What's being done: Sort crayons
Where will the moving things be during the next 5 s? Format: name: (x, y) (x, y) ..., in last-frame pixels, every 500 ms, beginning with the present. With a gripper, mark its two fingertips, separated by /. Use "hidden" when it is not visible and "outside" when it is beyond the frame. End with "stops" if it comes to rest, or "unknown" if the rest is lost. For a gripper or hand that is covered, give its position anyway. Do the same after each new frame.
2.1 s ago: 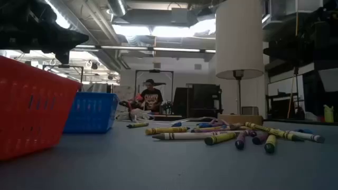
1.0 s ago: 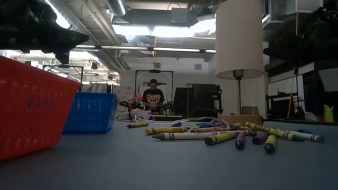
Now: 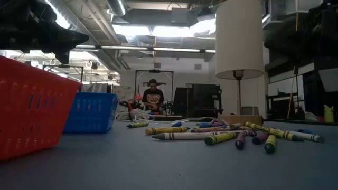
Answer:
purple crayon: (227, 123) (227, 123) (227, 123) (227, 123) (227, 123) (227, 123) (227, 123) (227, 123) (227, 123) (227, 123) (191, 102)
robot's right gripper: (266, 41)/(266, 41) (268, 34)/(265, 41) (265, 16)/(260, 28) (232, 36)/(234, 42) (220, 73)/(228, 77) (221, 109)/(231, 112) (223, 122)/(233, 123) (222, 124)/(230, 126) (224, 125)/(227, 125) (225, 124)/(226, 124) (209, 102)/(210, 102)

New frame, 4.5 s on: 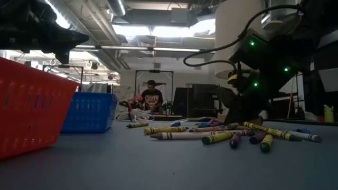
purple crayon: (227, 123) (191, 102) (155, 81) (119, 60) hidden hidden hidden hidden hidden hidden hidden
robot's left gripper: (89, 36)/(89, 36) (89, 36)/(89, 36) (89, 36)/(89, 36) (89, 36)/(89, 36) (89, 36)/(89, 36) (89, 36)/(89, 36) (88, 35)/(88, 35) (88, 17)/(88, 17) (109, 19)/(107, 12) (148, 46)/(150, 41) (155, 87)/(159, 85)
robot's right gripper: (225, 124)/(226, 124) (209, 102)/(210, 102) (162, 42)/(163, 43) (114, 56)/(115, 56) (101, 72)/(102, 72) (94, 75)/(99, 77) (95, 76)/(103, 79) (131, 37)/(136, 40) (181, 7)/(182, 11) (226, 41)/(225, 44) (244, 69)/(243, 71)

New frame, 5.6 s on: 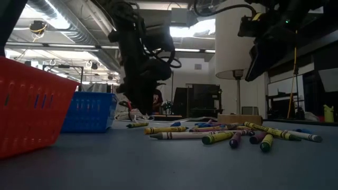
green crayon: (137, 125) (137, 125) (137, 125) (136, 125) (137, 121) (133, 98) (94, 68) (55, 61) hidden hidden hidden
robot's left gripper: (146, 116)/(151, 115) (146, 120)/(151, 120) (143, 129)/(148, 129) (144, 130)/(147, 130) (146, 128)/(146, 128) (154, 100)/(154, 100) (102, 72)/(102, 72) (30, 67)/(30, 67) (14, 69)/(15, 71) (48, 70)/(49, 72) (94, 45)/(95, 44)
robot's right gripper: (249, 77)/(247, 78) (249, 77)/(247, 78) (247, 76)/(245, 77) (247, 76)/(245, 77) (247, 76)/(245, 77) (246, 76)/(245, 77) (246, 76)/(244, 77) (245, 75)/(244, 76) (244, 74)/(242, 76) (226, 71)/(226, 69) (222, 97)/(222, 95)

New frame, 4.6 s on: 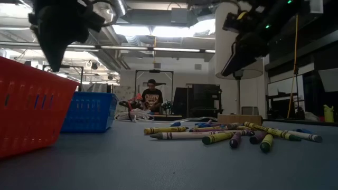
purple crayon: (217, 124) (217, 124) (217, 124) (217, 124) (217, 124) (218, 124) (211, 111) (188, 85) (148, 60) (112, 56) (102, 68)
robot's left gripper: (55, 68)/(56, 71) (97, 42)/(99, 41) (100, 42)/(101, 41) (102, 41)/(104, 40) (102, 41)/(104, 40) (102, 41)/(104, 40) (101, 41)/(103, 40) (95, 38)/(95, 36) outside (88, 5)/(88, 2) (90, 3)/outside
robot's right gripper: (222, 74)/(222, 72) (222, 102)/(223, 99) (226, 116)/(226, 113) (229, 127)/(228, 123) (230, 128)/(229, 127) (230, 128)/(230, 127) (222, 110)/(222, 110) (198, 82)/(198, 82) (149, 48)/(149, 49) (116, 58)/(116, 58) (103, 65)/(104, 66)

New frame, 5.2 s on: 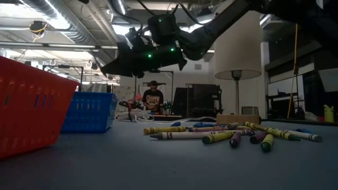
green crayon: (168, 129) (168, 129) (168, 129) (168, 129) (168, 129) (168, 129) (168, 129) (164, 128) (165, 128) (167, 128) (167, 111)
robot's left gripper: (90, 3)/outside (92, 2)/outside (122, 13)/(124, 7) (163, 49)/(166, 41) (165, 104)/(169, 101) (167, 123)/(171, 122) (164, 130)/(168, 130) (161, 130)/(165, 131) (162, 130)/(164, 130) (163, 130)/(164, 130) (169, 113)/(169, 113)
robot's right gripper: (102, 64)/(104, 65) (109, 64)/(112, 66) (166, 19)/(167, 22) (214, 4)/(212, 9) (227, 43)/(225, 46) (234, 71)/(231, 73) (231, 70)/(228, 73) stops

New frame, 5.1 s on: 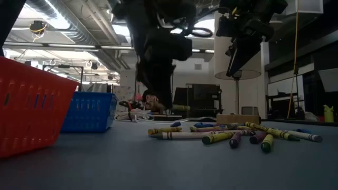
green crayon: (167, 107) (140, 78) (79, 33) hidden hidden hidden hidden hidden hidden hidden hidden
robot's left gripper: (168, 106)/(168, 106) (134, 77)/(134, 76) (74, 33)/(74, 33) (23, 62)/(23, 62) outside (3, 90)/(9, 91) (40, 76)/(45, 74) (75, 42)/(79, 38) (86, 49)/(90, 47) (91, 51)/(94, 48) (90, 52)/(92, 48)
robot's right gripper: (231, 70)/(228, 73) (232, 71)/(229, 73) (232, 71)/(229, 73) (231, 71)/(229, 73) (231, 71)/(230, 73) (231, 71)/(229, 73) (229, 70)/(227, 72) (204, 55)/(204, 58) (198, 71)/(197, 71) (212, 102)/(209, 101) (216, 120)/(212, 119)

